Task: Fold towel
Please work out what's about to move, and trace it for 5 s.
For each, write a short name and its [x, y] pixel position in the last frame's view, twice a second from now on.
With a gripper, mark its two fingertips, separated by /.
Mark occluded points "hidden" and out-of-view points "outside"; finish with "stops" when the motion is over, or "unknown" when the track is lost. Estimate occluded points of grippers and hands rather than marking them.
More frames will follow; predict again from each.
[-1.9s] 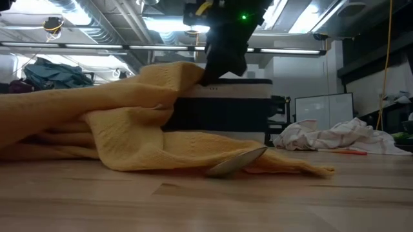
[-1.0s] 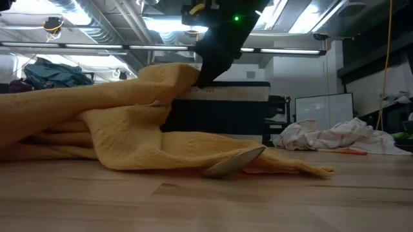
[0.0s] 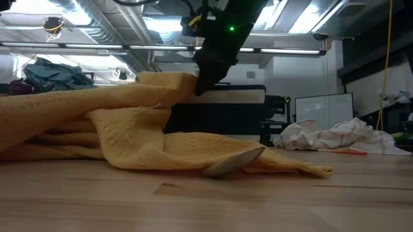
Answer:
yellow towel: [119, 131] [119, 131] [117, 129] [114, 122] [110, 113] [112, 117] [132, 121] [126, 117] [125, 113] [124, 118] [126, 121]
metal spoon with orange handle: [228, 163] [228, 163] [228, 163] [228, 163] [228, 163] [228, 163] [226, 163] [192, 164] stops
robot's left gripper: outside outside outside outside outside [26, 65]/[23, 48] [41, 131]/[42, 130] [59, 84]/[59, 84] [62, 57]/[61, 56] [67, 58]/[60, 56] [82, 49]/[79, 44]
robot's right gripper: [196, 95]/[201, 88] [197, 89]/[200, 85] [197, 83]/[198, 83] [183, 24]/[183, 24] [182, 13]/[183, 13] [199, 32]/[200, 32] [238, 54]/[238, 55] [245, 49]/[245, 49] [229, 44]/[230, 44] stops

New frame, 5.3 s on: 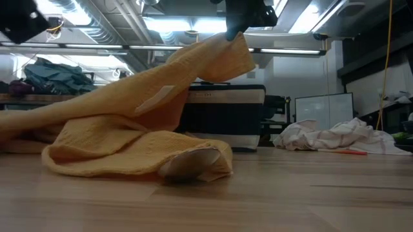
yellow towel: [130, 122] [132, 119] [133, 116] [134, 113] [137, 121] [137, 121] [137, 121] [135, 121] [134, 122] [132, 122] [128, 124]
metal spoon with orange handle: [191, 164] [191, 164] [191, 164] [191, 164] [191, 164] [191, 164] [191, 164] [183, 165] [176, 165] [168, 166] [179, 166]
robot's left gripper: [33, 35]/[15, 17] [27, 128]/[14, 129] [54, 113]/[53, 115] [91, 85]/[92, 89] [95, 95]/[98, 99] [87, 105]/[90, 110] [76, 110]/[73, 114] [68, 120]/[66, 125] [72, 120]/[71, 121] [74, 112]/[74, 113] [73, 57]/[73, 57]
robot's right gripper: [229, 44]/[230, 45] [229, 44]/[230, 45] [229, 44]/[230, 45] [222, 41]/[223, 42] [212, 37]/[213, 38] stops

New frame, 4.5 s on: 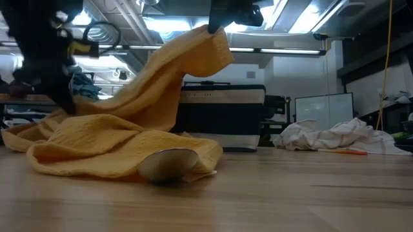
yellow towel: [132, 122] [128, 124] [124, 127] [123, 128] [123, 128] [123, 128] [123, 128] [121, 119] [120, 111] [148, 92] [181, 66]
metal spoon with orange handle: [168, 166] [179, 166] [189, 167] [194, 167] [194, 167] [194, 167] [194, 167] [194, 167] [194, 167] [182, 169] [177, 169]
robot's left gripper: [74, 112]/[74, 113] [73, 57]/[73, 57] [65, 73]/[62, 71] [46, 92]/[41, 91] [29, 93]/[15, 92] [32, 106]/[18, 108] [37, 115]/[22, 119] [34, 108]/[34, 108] [74, 42]/[74, 42] outside outside
robot's right gripper: [211, 36]/[212, 37] [211, 39]/[211, 40] [211, 38]/[211, 38] [211, 37]/[211, 38] [211, 37]/[211, 38] [211, 37]/[211, 38] [211, 37]/[211, 38] [210, 41]/[210, 41] [212, 21]/[212, 21] outside outside

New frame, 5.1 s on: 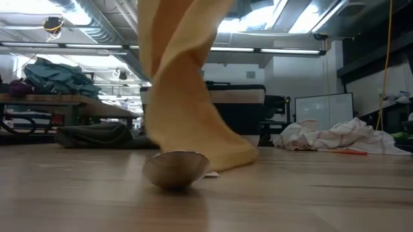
yellow towel: [187, 61] [200, 59] [213, 56] [201, 53] [194, 53] [203, 84] [195, 97] [176, 86] [160, 75] [216, 64] [203, 64]
metal spoon with orange handle: [177, 169] [177, 169] [177, 169] [177, 169] [177, 169] hidden hidden hidden [139, 169] stops

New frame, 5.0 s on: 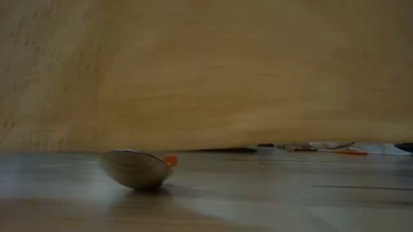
yellow towel: [203, 64] [194, 83] [190, 92] [194, 90] [208, 85] [208, 81] [206, 86] [206, 90] [206, 96] [207, 108] [209, 120]
robot's left gripper: outside outside outside outside outside outside outside outside outside [47, 13]/[47, 13] [74, 56]/[74, 56]
robot's right gripper: outside outside outside outside outside outside outside outside outside [360, 36]/[360, 37] [326, 50]/[326, 50]

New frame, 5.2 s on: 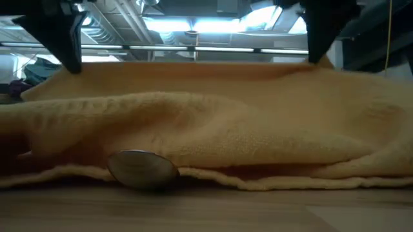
yellow towel: [210, 126] [206, 138] [206, 144] [206, 146] [206, 146] [206, 146] [196, 153] [183, 161] [171, 169] stops
metal spoon with orange handle: [143, 169] [143, 169] [143, 169] [143, 169] [143, 169] [143, 169] [199, 169] [265, 169] [326, 168] stops
robot's left gripper: [72, 71]/[72, 71] [76, 97]/[76, 97] [81, 111]/[81, 111] [80, 111]/[80, 120] [5, 106]/outside outside outside outside [149, 22]/[146, 15] outside [83, 15]/[44, 6]
robot's right gripper: [315, 68]/[315, 68] [329, 117]/[329, 117] [305, 122]/[306, 122] [313, 126]/[319, 119] [363, 138]/[370, 136] [379, 134]/[391, 139] [397, 190]/[407, 179] [345, 162]/[354, 151] [359, 115]/[363, 105] [312, 34]/[339, 42] outside

